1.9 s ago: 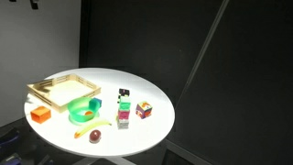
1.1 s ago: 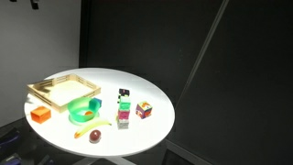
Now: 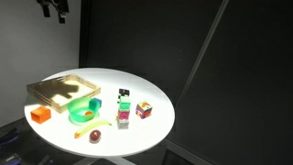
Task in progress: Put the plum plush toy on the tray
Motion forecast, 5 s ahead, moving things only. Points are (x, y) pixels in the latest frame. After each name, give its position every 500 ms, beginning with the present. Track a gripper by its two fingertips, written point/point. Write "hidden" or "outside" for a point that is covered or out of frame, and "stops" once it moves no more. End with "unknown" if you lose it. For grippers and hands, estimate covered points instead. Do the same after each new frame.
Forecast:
gripper: (61, 23)/(48, 18) (75, 31)/(64, 26) (87, 38)/(77, 34) (96, 48)/(87, 43) (102, 54)/(94, 49) (107, 55)/(102, 50) (108, 59)/(105, 54) (107, 61)/(104, 55) (106, 61)/(103, 55) (108, 68)/(105, 61) (109, 79)/(105, 71)

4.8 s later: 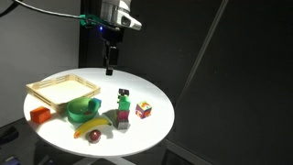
gripper: (108, 75)/(105, 67) (107, 87)/(102, 77) (101, 101)/(96, 89) (107, 111)/(101, 99) (107, 114)/(101, 101) (107, 115)/(101, 102) (105, 122)/(99, 109) (104, 132)/(97, 118) (102, 138)/(96, 123) (100, 140)/(93, 126) (99, 140)/(92, 127)

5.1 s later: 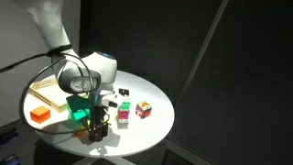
dark red plum: (95, 136) (95, 136) (95, 136) (95, 136) (95, 137) (96, 140) (98, 140) (98, 133) (94, 122) (87, 115) (81, 110)
gripper: (99, 140)/(92, 127) (99, 141)/(92, 128) (99, 143)/(92, 129) (101, 144)/(94, 131) (101, 145)/(95, 134) (101, 146)/(96, 138) (101, 145)/(97, 136) (102, 137)/(97, 129) (99, 125)/(93, 119) (91, 117)/(82, 112) (86, 113)/(76, 108)

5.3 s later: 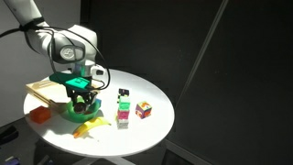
dark red plum: (80, 108) (79, 107) (79, 107) (79, 106) (78, 102) (76, 96) (72, 91) (70, 89) (68, 87) stops
gripper: (86, 110)/(75, 106) (85, 110)/(75, 106) (85, 110)/(75, 106) (85, 109)/(75, 106) (84, 104)/(74, 101) (81, 97)/(70, 95) (78, 93)/(66, 91) (75, 91)/(64, 90) (74, 89)/(62, 88) (73, 85)/(62, 85) (73, 86)/(62, 86)

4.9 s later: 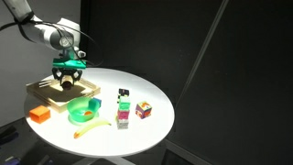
dark red plum: (67, 85) (66, 86) (66, 86) (66, 86) (66, 86) (66, 86) (69, 88) (70, 89) (73, 90) (76, 91) (70, 92)

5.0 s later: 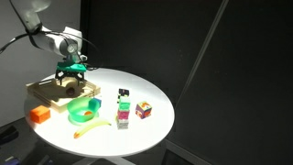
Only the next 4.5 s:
gripper: (78, 86)/(62, 85) (77, 84)/(61, 82) (73, 83)/(56, 80) (71, 84)/(55, 80) (71, 84)/(55, 80) (69, 84)/(53, 80) (64, 83)/(48, 78) (57, 81)/(40, 74) (54, 79)/(36, 72) (54, 79)/(36, 73)

